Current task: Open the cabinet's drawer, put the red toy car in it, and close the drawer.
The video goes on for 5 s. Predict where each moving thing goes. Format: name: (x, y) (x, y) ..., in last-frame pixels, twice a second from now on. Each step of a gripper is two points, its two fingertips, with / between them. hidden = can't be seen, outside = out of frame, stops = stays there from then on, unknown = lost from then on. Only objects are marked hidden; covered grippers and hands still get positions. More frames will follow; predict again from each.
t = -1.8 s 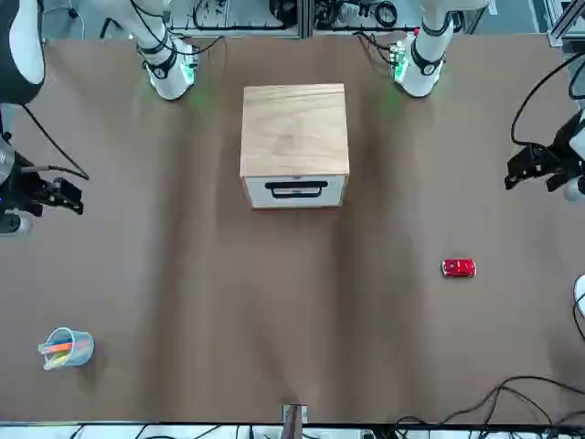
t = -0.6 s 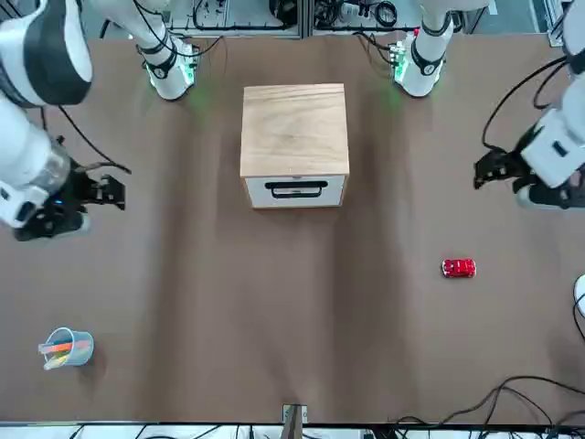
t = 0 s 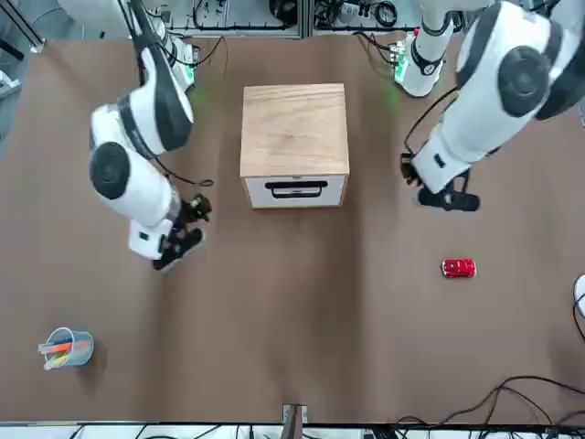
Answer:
left gripper: (207, 219)/(208, 203) (242, 222)/(236, 204) (258, 209)/(250, 197) (273, 197)/(263, 190) (287, 183)/(274, 178) (291, 179)/(278, 173) (291, 181)/(278, 176) (291, 183)/(278, 179) (291, 183)/(280, 180) stops
right gripper: (408, 181)/(402, 157) (371, 175)/(364, 156) (346, 184)/(341, 167) (322, 192)/(319, 177) (317, 195)/(315, 179) stops

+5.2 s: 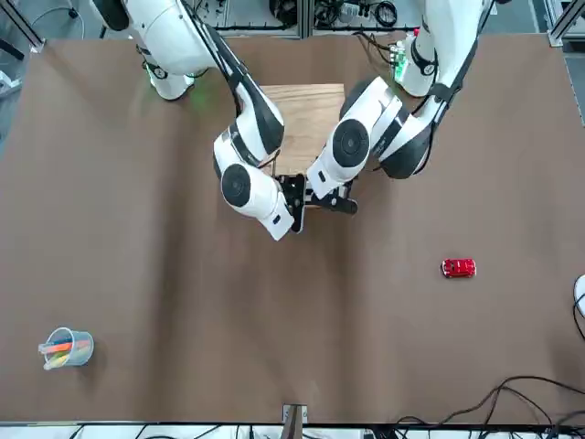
white-fronted drawer with black handle: (295, 191) (295, 195) (295, 197) (295, 199) (295, 201) (295, 208) stops
left gripper: (290, 186)/(282, 184) (290, 193)/(282, 191) (289, 198)/(282, 196) (288, 203)/(281, 201) (287, 208)/(280, 206) (289, 249)/(280, 262) (287, 270)/(275, 292) (255, 289)/(250, 280) (199, 284)/(195, 264) (132, 263)/(127, 244) (88, 244)/(84, 228)
right gripper: (316, 199)/(314, 183) (316, 199)/(314, 183) (316, 199)/(314, 183) (316, 199)/(314, 183) (316, 199)/(314, 183) (316, 199)/(314, 183) (316, 199)/(314, 183) (319, 203)/(317, 186) (359, 211)/(357, 197) (421, 227)/(419, 217) (467, 256)/(461, 247)

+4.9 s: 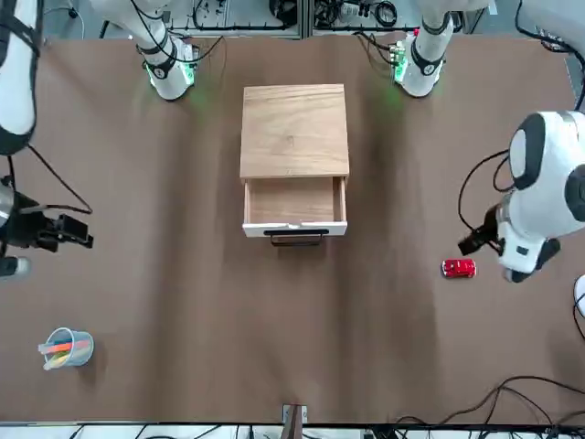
red toy car: (459, 268) (459, 268) (459, 268) (459, 268) (459, 268) (458, 268) (461, 271) (454, 268) (414, 249) (351, 221) (311, 199)
left gripper: (91, 246)/(88, 230) (72, 237)/(69, 220) (92, 216)/(89, 198) (122, 200)/(119, 181) (141, 200)/(138, 182) (192, 219)/(190, 207) (209, 230)/(207, 219) (221, 243)/(219, 231) (229, 255)/(226, 242) (234, 258)/(233, 246) (239, 256)/(238, 244)
right gripper: (463, 253)/(459, 244) (479, 269)/(471, 259) (473, 274)/(468, 259) (470, 279)/(464, 258) (467, 281)/(463, 258) (466, 278)/(463, 260) (470, 281)/(467, 262) (463, 279)/(462, 259) (422, 261)/(424, 240) (355, 232)/(359, 211) (316, 211)/(319, 190)

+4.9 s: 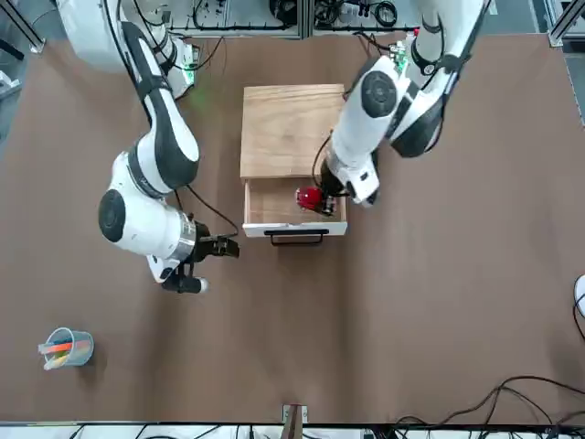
red toy car: (313, 199) (306, 200) (299, 200) (294, 201) (294, 203) (294, 204) (294, 204) (294, 204) (294, 203) (294, 196) (294, 186)
left gripper: (239, 256)/(238, 244) (240, 256)/(239, 245) (241, 257)/(240, 246) (241, 257)/(241, 246) (242, 257)/(241, 246) (243, 257)/(242, 246) (258, 247)/(257, 238) (270, 240)/(269, 232) (272, 236)/(271, 229) (272, 229)/(271, 222) (274, 217)/(272, 210)
right gripper: (317, 210)/(321, 190) (309, 211)/(313, 191) (301, 212)/(305, 192) (296, 214)/(301, 193) (294, 218)/(300, 193) (295, 218)/(301, 193) (334, 221)/(333, 195) (392, 228)/(388, 215) (446, 211)/(442, 202) (475, 189)/(473, 175) (484, 180)/(484, 160)

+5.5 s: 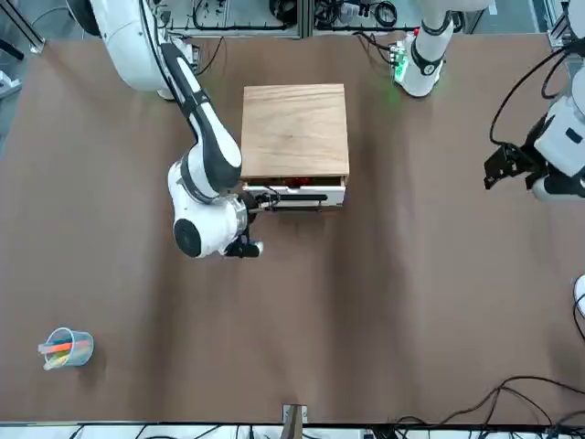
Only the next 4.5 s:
left gripper: (274, 203)/(272, 196) (266, 211)/(265, 204) (258, 220)/(258, 212) (236, 237)/(236, 229) (180, 257)/(179, 245) (112, 253)/(112, 239) (65, 234)/(67, 224) (53, 199)/(55, 189) (52, 183)/(54, 172) (55, 181)/(57, 170)

